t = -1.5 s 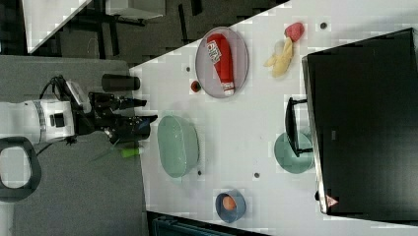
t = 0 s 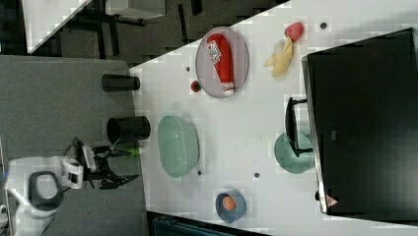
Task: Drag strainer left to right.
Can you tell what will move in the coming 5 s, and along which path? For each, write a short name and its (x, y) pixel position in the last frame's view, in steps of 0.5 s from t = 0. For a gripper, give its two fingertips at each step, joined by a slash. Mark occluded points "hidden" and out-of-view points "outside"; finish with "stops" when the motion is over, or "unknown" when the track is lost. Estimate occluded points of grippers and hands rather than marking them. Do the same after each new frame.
green oval strainer: (178, 146) (178, 146) (178, 146) (179, 146) (182, 147) (186, 147) (190, 146) (199, 143) (211, 140) (223, 139) (233, 139)
robot gripper: (132, 153)/(139, 176) (149, 146)/(155, 169) (167, 139)/(171, 163) (183, 132)/(186, 157) (187, 132)/(189, 158) (191, 132)/(193, 159) (196, 131)/(198, 158) (206, 123)/(207, 151) (218, 120)/(220, 149) (232, 118)/(234, 149) (242, 117)/(245, 147)

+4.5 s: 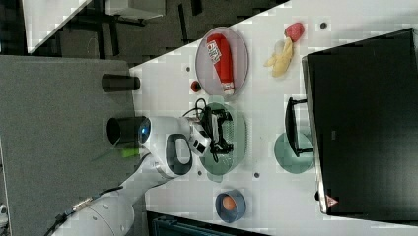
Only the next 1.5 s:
green oval strainer: (223, 139) (232, 139) (239, 139) (246, 139)
robot gripper: (232, 118)/(233, 149) (242, 116)/(244, 147) (250, 118)/(253, 147) (259, 119)/(262, 147)

